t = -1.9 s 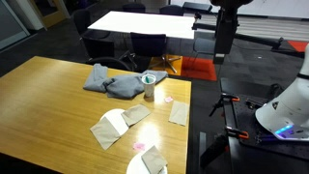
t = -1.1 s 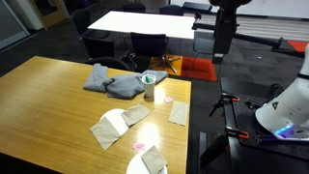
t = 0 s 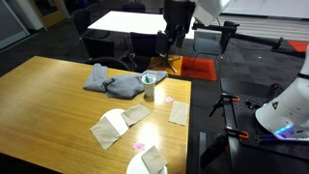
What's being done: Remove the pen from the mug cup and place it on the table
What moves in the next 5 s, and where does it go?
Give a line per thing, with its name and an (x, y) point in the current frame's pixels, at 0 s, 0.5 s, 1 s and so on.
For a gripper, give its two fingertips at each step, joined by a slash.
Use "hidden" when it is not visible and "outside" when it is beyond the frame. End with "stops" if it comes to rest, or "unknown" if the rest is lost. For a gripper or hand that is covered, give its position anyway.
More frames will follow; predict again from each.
gripper: (177, 48)/(164, 61) (174, 46)/(158, 55) (169, 51)/(153, 56) (166, 59)/(151, 64) (166, 64)/(152, 70) (166, 64)/(152, 70) (162, 65)/(149, 70) (159, 66)/(145, 70) (158, 67)/(145, 72) (158, 69)/(146, 72) (155, 71)/(148, 73)

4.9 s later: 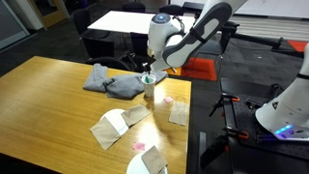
gripper: (155, 71)/(148, 73) (153, 73)/(146, 76) (149, 76)/(145, 77) (148, 77)/(143, 78) (148, 77)/(143, 79) (149, 78)/(144, 79) (149, 78)/(144, 80) (148, 79)/(144, 81) (147, 80)/(145, 81) (147, 79)/(146, 79) (148, 75)/(147, 76)

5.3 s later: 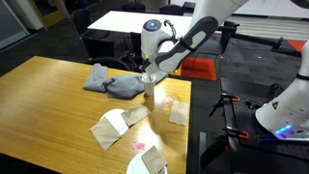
green-capped pen: (149, 76) (150, 66) (151, 59) (159, 66) (163, 80) (166, 94) (164, 101) (161, 106) (158, 110) stops
gripper: (149, 72)/(147, 72) (149, 60)/(147, 60) (150, 51)/(148, 52) (160, 56)/(158, 57) (164, 71)/(162, 71) (167, 85)/(165, 85) (166, 94)/(164, 94) (160, 100)/(158, 100) (158, 103)/(156, 103) (161, 100)/(152, 103) (162, 90)/(149, 96)

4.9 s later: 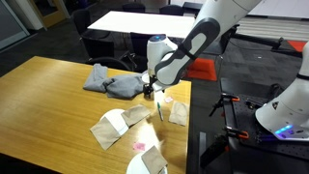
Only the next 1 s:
gripper: (162, 92)/(149, 97) (164, 78)/(150, 85) (166, 65)/(152, 72)

